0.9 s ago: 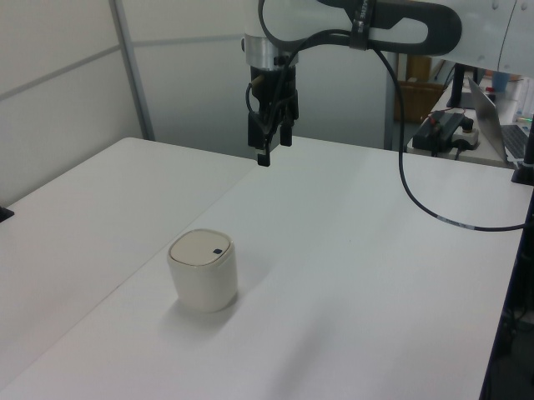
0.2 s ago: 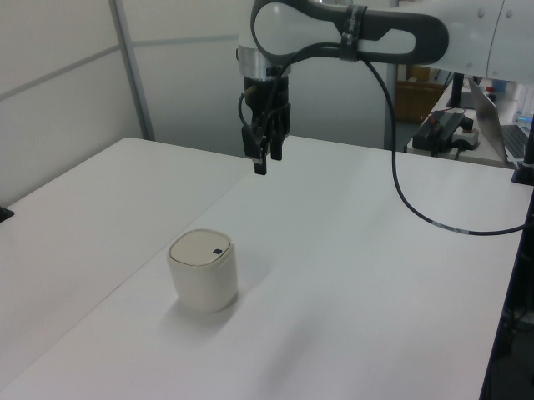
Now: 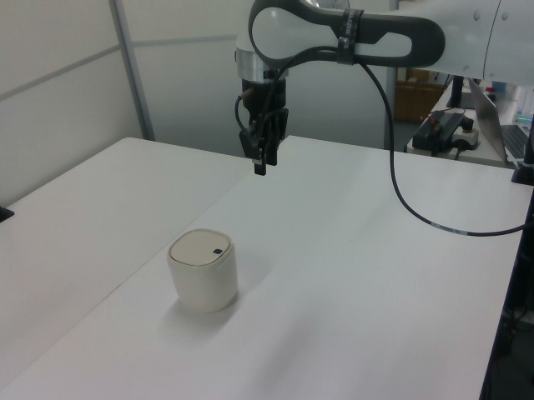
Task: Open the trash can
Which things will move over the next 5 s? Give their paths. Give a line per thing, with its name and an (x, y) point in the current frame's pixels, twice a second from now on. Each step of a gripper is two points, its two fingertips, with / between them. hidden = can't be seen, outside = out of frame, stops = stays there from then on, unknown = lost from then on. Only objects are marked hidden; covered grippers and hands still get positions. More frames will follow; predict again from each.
cream trash can lid: (199, 248) (199, 248) (199, 248) (199, 248) (199, 248) (199, 248) (199, 246) (184, 226) (178, 223) stops
gripper: (272, 164)/(261, 174) (252, 171)/(251, 171) (227, 209)/(227, 210) (223, 231)/(223, 231) (222, 246)/(222, 247) (221, 250)/(221, 250) (220, 249)/(220, 249) (229, 207)/(229, 207) (279, 161)/(267, 172) (304, 144)/(284, 166) (306, 140)/(286, 162)

